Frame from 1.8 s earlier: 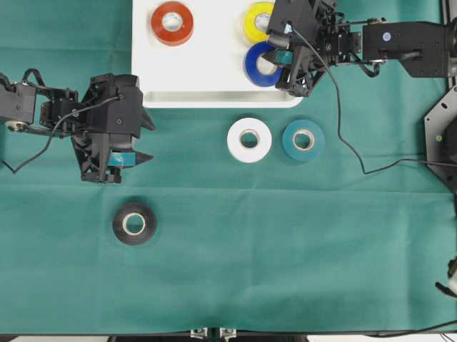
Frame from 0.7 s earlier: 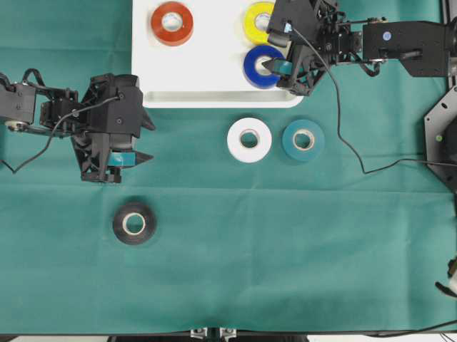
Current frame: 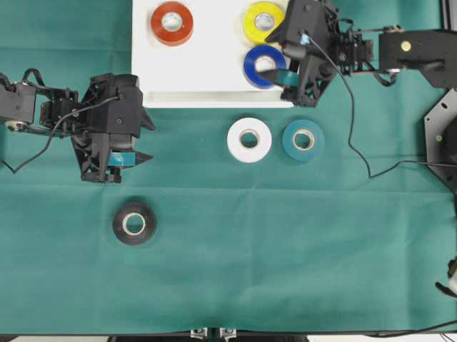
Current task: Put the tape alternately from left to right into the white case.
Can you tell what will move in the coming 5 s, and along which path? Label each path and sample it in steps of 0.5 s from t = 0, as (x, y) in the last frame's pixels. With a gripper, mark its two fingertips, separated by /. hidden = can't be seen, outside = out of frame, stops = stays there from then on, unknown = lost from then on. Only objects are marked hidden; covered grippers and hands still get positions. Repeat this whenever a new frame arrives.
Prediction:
black tape roll: (134, 223) (134, 223) (134, 223) (134, 223) (134, 223) (134, 223) (134, 223) (134, 223) (134, 225) (135, 225) (143, 203)
robot's left gripper: (157, 117)/(152, 170) (157, 117)/(152, 170) (157, 117)/(152, 170) (155, 124)/(152, 177) (146, 156)/(142, 208) (141, 176)/(138, 228) (142, 189)/(138, 240) (143, 191)/(139, 241) (143, 192)/(139, 241) (141, 211)/(141, 214) (146, 212)/(145, 215)
robot's right gripper: (259, 75)/(271, 40) (259, 112)/(265, 74) (264, 152)/(263, 112) (265, 159)/(263, 119) stops

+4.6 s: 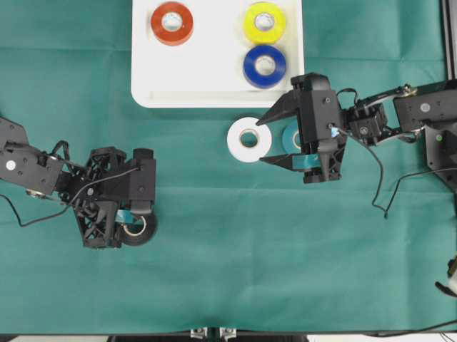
black tape roll: (135, 224) (145, 197) (154, 169) (164, 137) (170, 92) (175, 74) (176, 68) (191, 70) (206, 66) (214, 68) (211, 71)
robot's left gripper: (142, 212)/(142, 214) (151, 213)/(151, 216) (160, 178)/(160, 181) (169, 118)/(168, 121) (175, 75)/(175, 78) (177, 55)/(178, 58) (178, 52)/(178, 55) (189, 57)/(190, 60) (209, 51)/(209, 53) (218, 52)/(218, 55) (213, 30)/(220, 76)

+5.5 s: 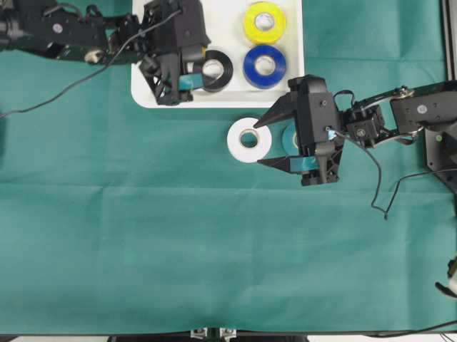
white tape roll: (249, 140) (249, 140) (249, 140) (249, 140) (249, 140) (249, 140) (249, 140) (249, 140) (248, 140) (243, 145) (239, 134)
robot's left gripper: (212, 36)/(217, 84) (188, 57)/(190, 106) (173, 72)/(173, 121) (166, 92)/(162, 141) (160, 115)/(155, 164) (160, 116)/(154, 164) stops
robot's right gripper: (262, 164)/(259, 124) (255, 172)/(253, 135) (251, 173)/(249, 135) (252, 172)/(250, 134) (251, 172)/(250, 134) (251, 169)/(251, 132) (251, 168)/(252, 132) (249, 170)/(250, 135) (248, 161)/(248, 146) (243, 169)/(243, 153) (240, 169)/(240, 153)

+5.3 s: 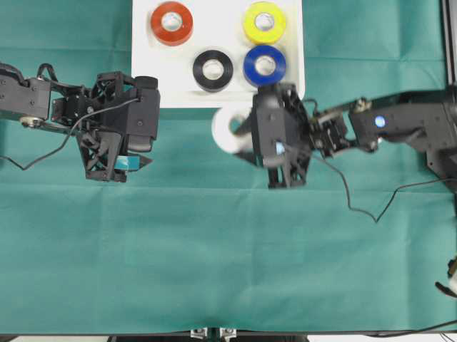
white tape roll: (236, 128) (230, 52) (227, 28) (224, 17) (219, 22) (215, 25) stops
robot's left gripper: (158, 118)/(152, 167) (158, 121)/(152, 170) (159, 121)/(153, 170) (160, 121)/(153, 170) (160, 121)/(154, 170) (162, 121)/(156, 170) (162, 121)/(156, 170) (162, 121)/(156, 170) (162, 121)/(156, 170) (168, 120)/(162, 170) (215, 125)/(203, 173)
robot's right gripper: (237, 156)/(237, 139) (224, 77)/(227, 61) (222, 39)/(227, 25) (217, 39)/(221, 25) (211, 48)/(223, 11) (213, 46)/(225, 10) (222, 73)/(231, 34) (250, 116)/(252, 75) (292, 129)/(291, 86) (313, 135)/(312, 92) (326, 134)/(324, 91)

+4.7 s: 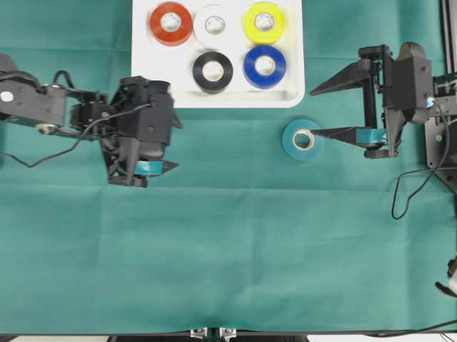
robot's left gripper: (184, 122)/(178, 171) (231, 126)/(214, 172) (277, 128)/(251, 169) (306, 130)/(277, 167) (311, 131)/(281, 165) (310, 134)/(280, 166) (302, 144)/(285, 158) (290, 152)/(287, 154) (287, 151)/(284, 153) (289, 149)/(286, 151) (296, 145)/(293, 147)
robot's right gripper: (317, 135)/(315, 92) (328, 135)/(326, 93) (329, 136)/(328, 94) (339, 134)/(339, 91) (343, 134)/(343, 91) (344, 135)/(344, 93) (348, 135)/(348, 93) (352, 134)/(352, 92) stops

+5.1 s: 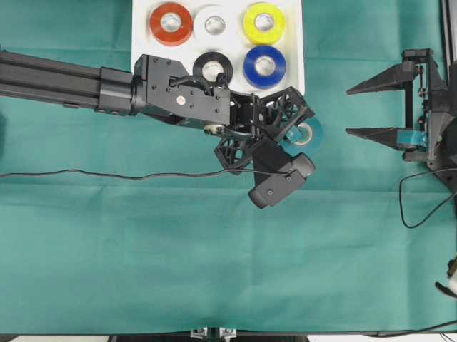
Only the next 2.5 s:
teal tape roll: (301, 135) (279, 114) (235, 78) (194, 57) (173, 57) (169, 61)
robot's left gripper: (295, 145)/(293, 147) (278, 124)/(275, 127) (235, 96)/(233, 99) (191, 69)/(189, 72) (170, 67)/(169, 70) (170, 73)/(169, 76)

